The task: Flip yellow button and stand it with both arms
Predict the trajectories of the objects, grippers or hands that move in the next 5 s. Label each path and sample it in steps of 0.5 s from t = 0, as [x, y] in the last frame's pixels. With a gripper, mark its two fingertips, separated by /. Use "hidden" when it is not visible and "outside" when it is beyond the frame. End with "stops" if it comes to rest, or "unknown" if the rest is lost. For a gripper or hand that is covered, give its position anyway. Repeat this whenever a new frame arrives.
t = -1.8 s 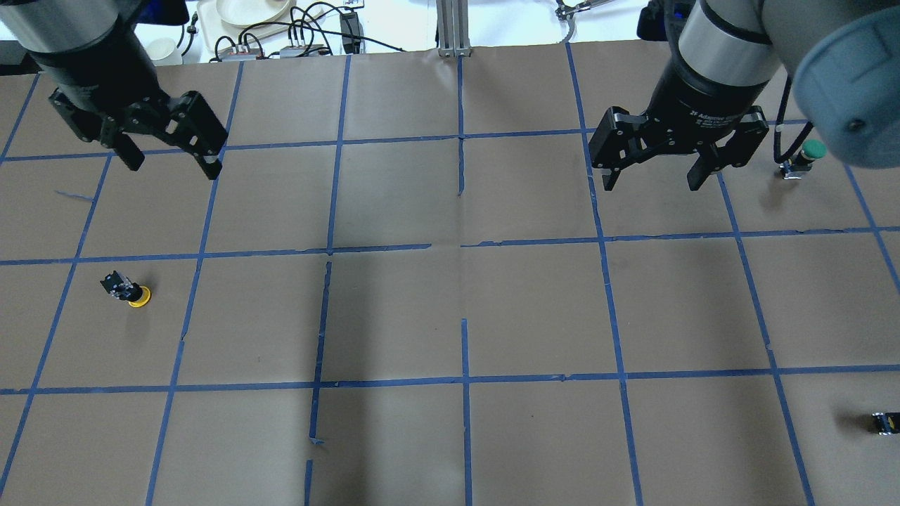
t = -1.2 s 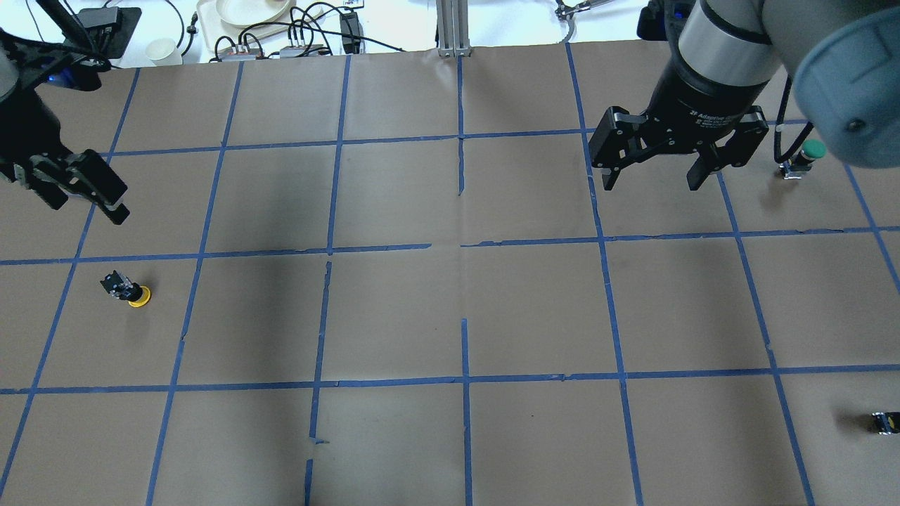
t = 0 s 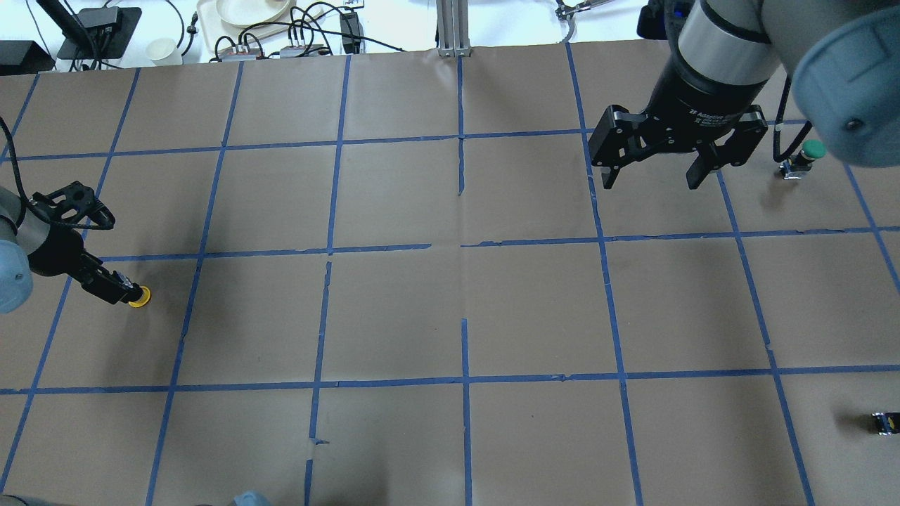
yellow push button: [127, 291] [127, 291] [127, 291] [127, 291] [175, 277] [245, 257] [315, 236] [375, 210] [429, 179] [476, 152] [479, 145]
robot's left gripper: [101, 267]/[131, 296] [104, 264]/[133, 293] [108, 264]/[135, 294] [112, 271]/[132, 296] [116, 275]/[128, 288] [163, 271]/[176, 280] [273, 245]/[288, 246] [375, 202]/[386, 189] [438, 174]/[446, 153] [462, 158]/[467, 135] [463, 153]/[468, 130]
robot's right gripper: [610, 183]/[689, 183] [610, 183]/[688, 184] [608, 183]/[687, 184] [609, 184]/[687, 185] [609, 183]/[687, 184] [617, 175]/[695, 178] [668, 136]/[739, 160] [626, 103]/[677, 153] [590, 37]/[606, 121] [567, 64]/[578, 158] [513, 93]/[532, 187]

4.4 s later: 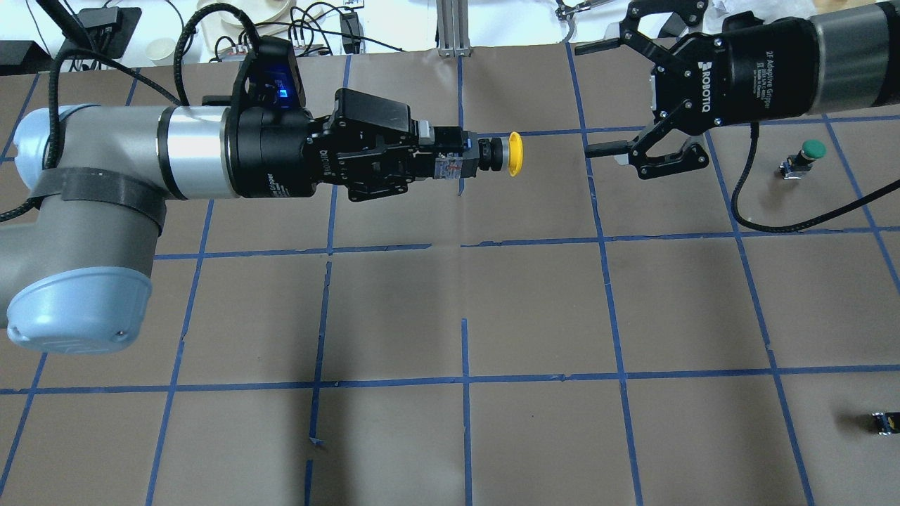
yellow push button: [475, 153] [478, 146] [480, 143] [495, 142] [526, 141] [557, 141] [608, 160] [697, 226] [776, 261] [831, 259] [859, 264]
robot's left gripper: [461, 160]/[467, 137] [463, 153]/[468, 130] [463, 151]/[468, 128] [463, 151]/[468, 128] [458, 159]/[465, 121] [447, 164]/[456, 113] [405, 176]/[424, 135] [357, 202]/[391, 172] [278, 177]/[330, 153] [228, 162]/[298, 160] [217, 154]/[288, 162]
robot's right gripper: [569, 60]/[580, 153] [524, 88]/[541, 182] [489, 103]/[512, 192] [484, 121]/[501, 181] [484, 130]/[497, 171] [521, 120]/[536, 159] [632, 160]/[656, 179] [709, 236]/[732, 234] [788, 265]/[803, 247] [839, 262]/[840, 238] [880, 269]/[870, 245]

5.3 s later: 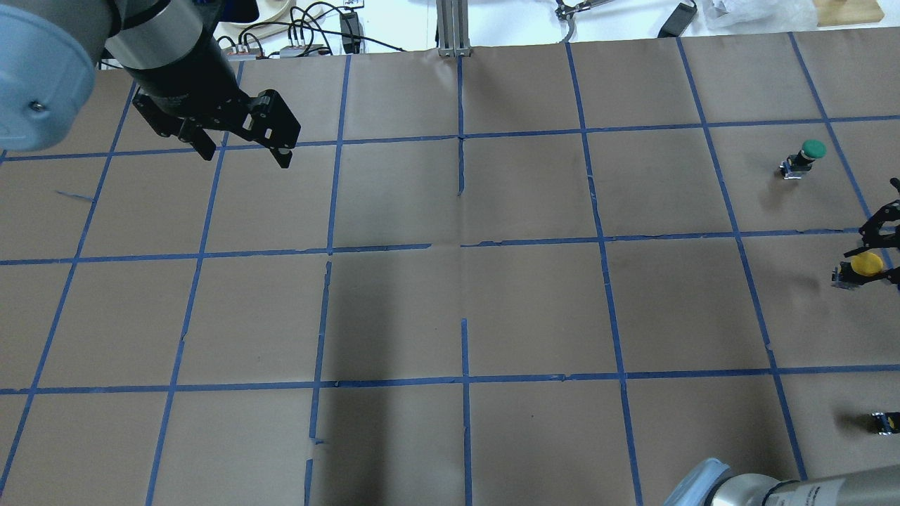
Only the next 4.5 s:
yellow push button: [856, 270] [849, 271] [843, 277] stops
robot's left gripper: [216, 155]/[286, 161] [209, 149]/[279, 155] [206, 147]/[276, 154] [195, 145]/[266, 150] [193, 142]/[264, 147] [193, 140]/[263, 145] [201, 139]/[271, 142] stops
robot's right gripper: [874, 276]/[859, 253] [865, 276]/[851, 254] [860, 283]/[842, 255] [886, 275]/[862, 230] outside/[894, 186] [879, 155]/[853, 106] [726, 130]/[716, 79] [654, 135]/[679, 87] [620, 135]/[674, 99] [608, 126]/[678, 105]

